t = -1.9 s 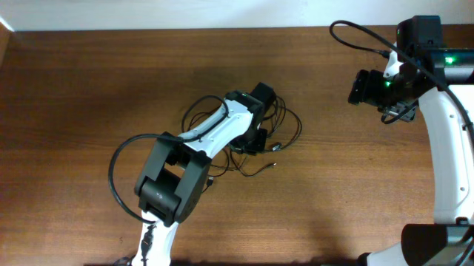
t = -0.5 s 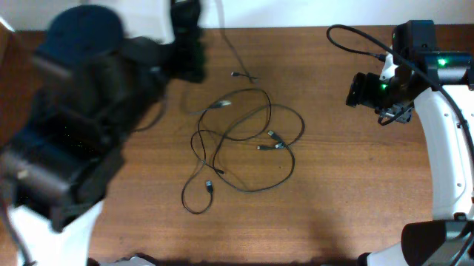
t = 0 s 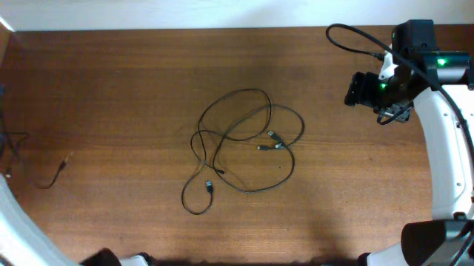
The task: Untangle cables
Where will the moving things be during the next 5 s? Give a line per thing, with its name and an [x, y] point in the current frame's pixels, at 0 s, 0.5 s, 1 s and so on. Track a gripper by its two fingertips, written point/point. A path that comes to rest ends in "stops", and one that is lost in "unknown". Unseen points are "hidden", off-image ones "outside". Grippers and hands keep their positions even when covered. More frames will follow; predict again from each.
thin black cable: [26, 163] [46, 192] [50, 197] stops
long black USB cable: [221, 146] [221, 146] [221, 146] [221, 146] [221, 146] [221, 146] [221, 146] [222, 146] [210, 78] [114, 71] [73, 119]
robot's left gripper: outside [0, 175]/[0, 175] [18, 203]/[20, 169] outside/[14, 116] [177, 101]/[204, 98] [199, 120]/[221, 128] [184, 114]/[218, 115] [201, 138]/[214, 137] [200, 81]/[200, 81] [85, 41]/[85, 41] [39, 125]/[39, 125]

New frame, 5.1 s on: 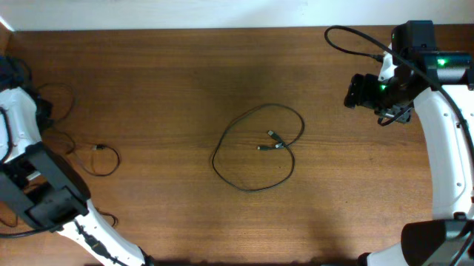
long black USB cable: [68, 131] [66, 140] [65, 144] stops
thick black USB cable: [260, 147] [260, 147] [260, 147] [260, 147] [260, 149] [260, 151] [258, 150] [256, 148] [254, 144] [233, 109] [160, 46]
robot's left gripper: [32, 138]/[39, 126] outside/[14, 85] [192, 103]/[225, 116] [279, 121]/[289, 152] [278, 134]/[285, 162] [277, 146]/[279, 155] [241, 139]/[252, 149] [199, 154]/[215, 160] [216, 136]/[216, 136] [201, 98]/[201, 98] outside

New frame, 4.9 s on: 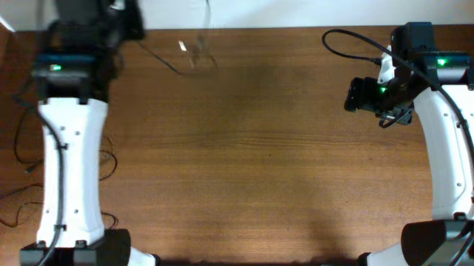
thick black USB cable: [174, 41] [104, 68] [101, 83] stops
robot's left gripper: [126, 4]/[126, 4] [73, 45]/[86, 41] [55, 53]/[95, 35] [108, 58]/[156, 50] [108, 63]/[156, 55] [108, 63]/[156, 55] [108, 63]/[156, 55] [108, 63]/[156, 55] [107, 61]/[155, 52] [112, 118]/[160, 120] [135, 159]/[175, 162]
robot's right gripper: [346, 105]/[380, 114] [346, 106]/[380, 114] [346, 106]/[380, 114] [366, 123]/[412, 128] [363, 118]/[409, 121] [333, 147]/[372, 141] [330, 163]/[368, 158] stops

